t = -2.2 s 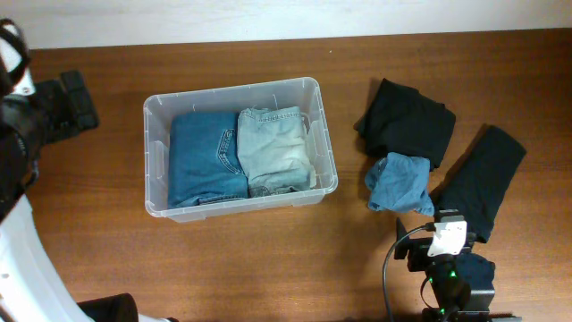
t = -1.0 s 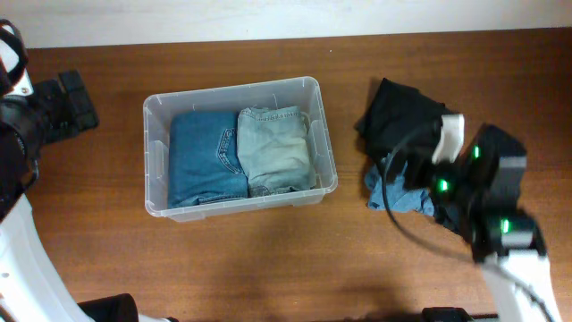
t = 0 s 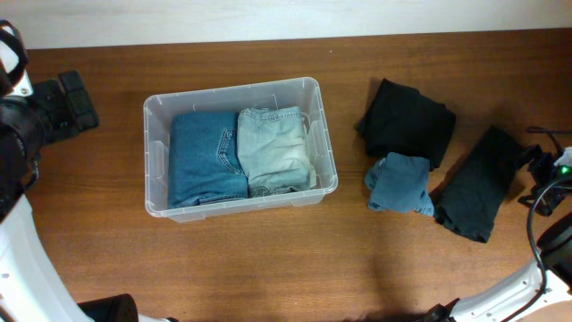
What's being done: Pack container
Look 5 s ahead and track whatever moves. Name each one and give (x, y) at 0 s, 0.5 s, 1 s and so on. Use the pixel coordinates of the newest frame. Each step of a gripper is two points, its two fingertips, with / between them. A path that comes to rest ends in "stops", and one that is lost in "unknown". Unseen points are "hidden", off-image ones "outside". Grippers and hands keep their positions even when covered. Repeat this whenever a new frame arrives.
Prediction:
long black folded garment: (481, 183) (472, 182) (477, 175) (417, 132) (341, 116) (290, 133) (240, 149) (261, 122) (228, 147) (224, 164) (229, 166)
robot's right gripper: (503, 165)/(521, 197) (482, 168)/(489, 190) (481, 185)/(481, 185) (442, 104)/(442, 104) (285, 122)/(286, 122) (233, 149)/(233, 149) (247, 123)/(247, 123) (267, 111)/(267, 111) (213, 169)/(213, 169) (217, 189)/(229, 177) (264, 133)/(264, 133)

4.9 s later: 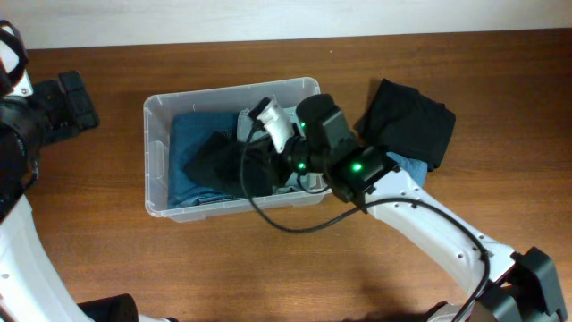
square black folded garment: (407, 123) (407, 123) (407, 123) (384, 116) (357, 83) (316, 97) (270, 122) (268, 128) (233, 128) (263, 126) (272, 127)
robot's right gripper: (245, 150)/(245, 150) (456, 91)/(477, 109) (444, 128)/(459, 149) (412, 134)/(412, 135) (386, 65)/(386, 65) (277, 107)/(277, 107) (245, 107)/(245, 107) (297, 103)/(298, 103) (233, 100)/(234, 100) (288, 103)/(288, 103) (285, 115)/(292, 102)

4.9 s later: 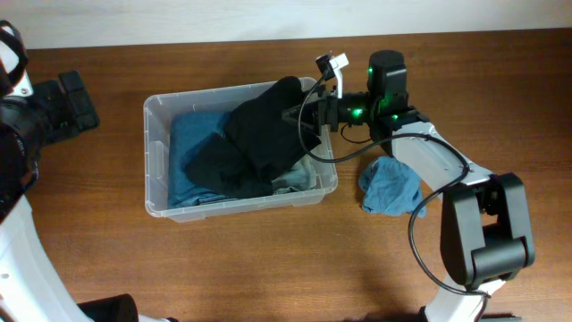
small blue garment: (391, 186) (391, 186) (391, 186) (391, 186) (391, 186) (391, 186) (391, 186) (390, 180) (383, 155) (369, 133) (244, 138)
robot's right gripper: (285, 115)/(292, 103) (288, 94)/(289, 70) (297, 67)/(296, 54) (266, 18)/(269, 22) (258, 84)/(301, 69) (290, 121)/(291, 121) (267, 115)/(305, 99) (447, 89)/(488, 109) (381, 179)/(408, 193) (374, 124)/(375, 124) (222, 124)/(222, 123)

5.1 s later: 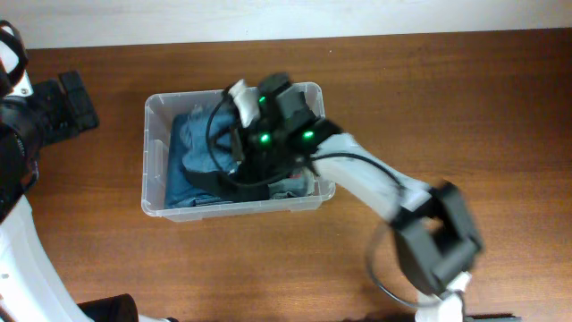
robot's left gripper: (7, 117)/(79, 93) (7, 117)/(79, 93) (7, 117)/(79, 93) (7, 117)/(79, 93) (7, 117)/(79, 93) (7, 117)/(79, 93) (7, 117)/(79, 93) (7, 117)/(79, 93) (7, 117)/(79, 93) (7, 117)/(79, 93) (23, 100)/(90, 78)
robot's right gripper: (214, 146)/(214, 145) (211, 164)/(232, 154) (232, 115)/(238, 110) (228, 160)/(228, 160) (226, 141)/(261, 123) (364, 102)/(411, 95) (414, 152)/(466, 138) (395, 219)/(440, 210) stops

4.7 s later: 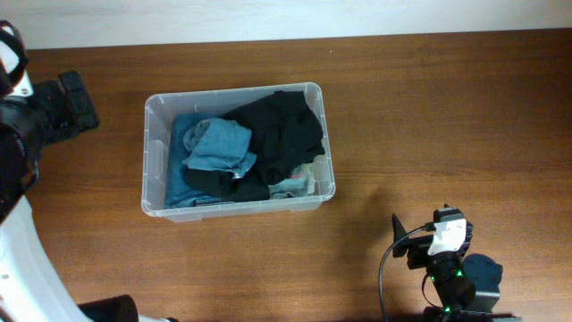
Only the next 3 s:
robot's left gripper: (7, 117)/(78, 93) (78, 140)/(134, 124) (130, 217)/(177, 208) (137, 224)/(182, 216) stops

